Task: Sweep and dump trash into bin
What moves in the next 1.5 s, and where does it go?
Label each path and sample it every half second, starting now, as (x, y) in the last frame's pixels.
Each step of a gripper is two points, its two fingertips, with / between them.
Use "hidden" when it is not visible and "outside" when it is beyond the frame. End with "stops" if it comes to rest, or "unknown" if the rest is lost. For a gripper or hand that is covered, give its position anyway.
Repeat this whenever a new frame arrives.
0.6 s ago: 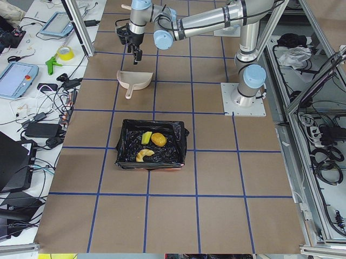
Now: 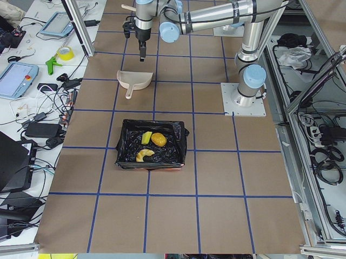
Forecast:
robot's left gripper: (142, 61)/(141, 51) (154, 54)/(154, 43) (161, 52)/(161, 41) (160, 51)/(161, 40)

